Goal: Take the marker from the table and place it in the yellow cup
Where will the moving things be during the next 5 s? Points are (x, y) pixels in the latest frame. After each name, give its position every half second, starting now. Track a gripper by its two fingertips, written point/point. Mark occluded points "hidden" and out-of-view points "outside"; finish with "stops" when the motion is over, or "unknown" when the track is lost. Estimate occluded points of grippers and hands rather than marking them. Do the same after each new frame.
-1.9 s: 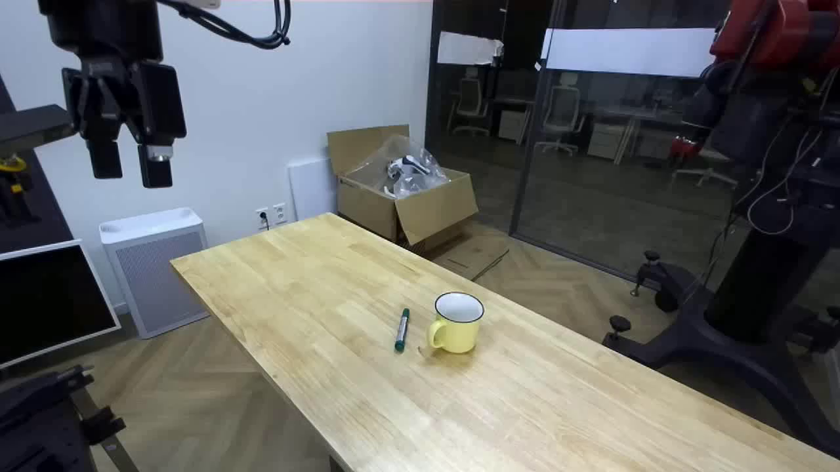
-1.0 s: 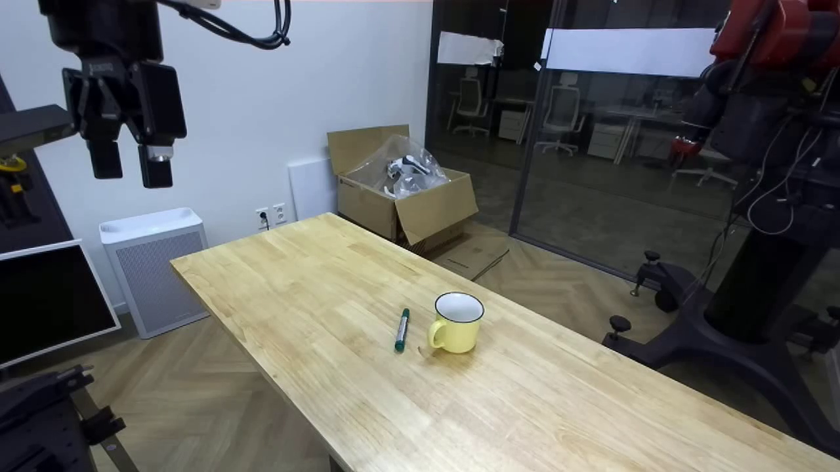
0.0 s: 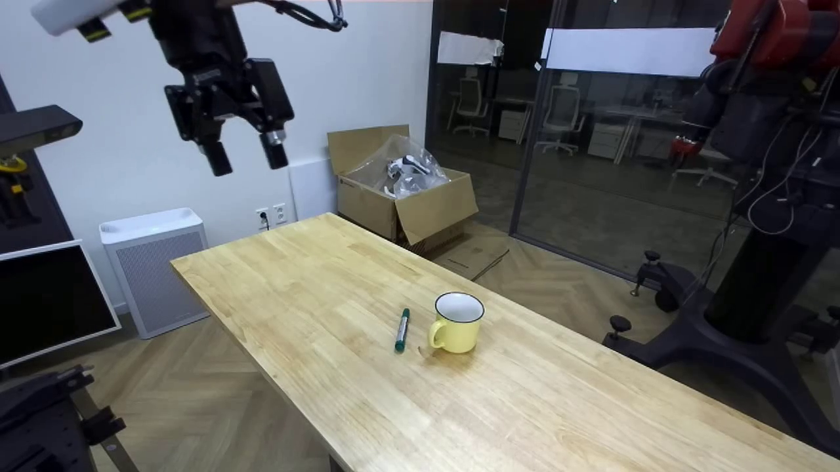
gripper: (281, 165)/(229, 171) (359, 189)/(306, 192) (369, 197)/(316, 201) (396, 218)/(347, 217) (425, 260)/(378, 255) (411, 282)/(367, 280) (405, 281)/(362, 281) (399, 296)/(358, 298) (407, 312)/(365, 314) (417, 324)/(374, 325) (416, 327)/(373, 328)

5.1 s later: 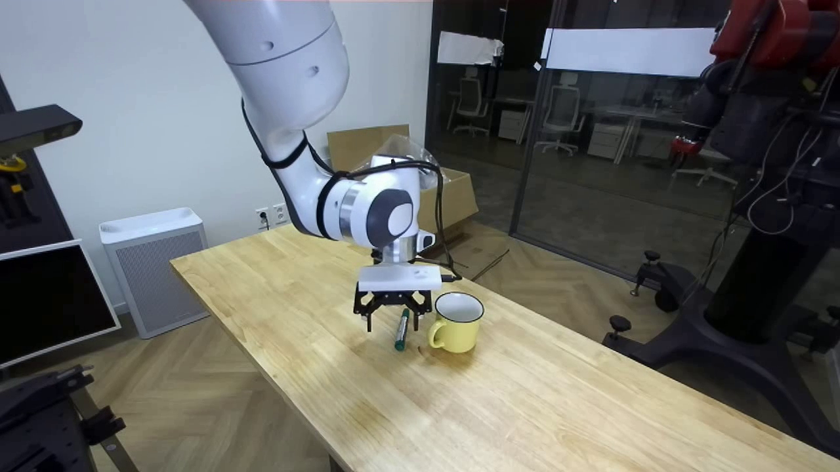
green-capped marker: (402, 329) (402, 329) (400, 328) (404, 315) (394, 295) (382, 275) (394, 264) (427, 261) (461, 259) (472, 267) (469, 276)
gripper: (414, 328)/(372, 329) (410, 333)/(383, 334) (404, 332)/(395, 333) (408, 323)/(399, 323) (400, 288)/(390, 288) (385, 268)/(374, 267) (398, 265)/(387, 265) (469, 256)/(459, 255) (481, 257)/(471, 256) (477, 271)/(468, 269) (474, 281)/(465, 279)

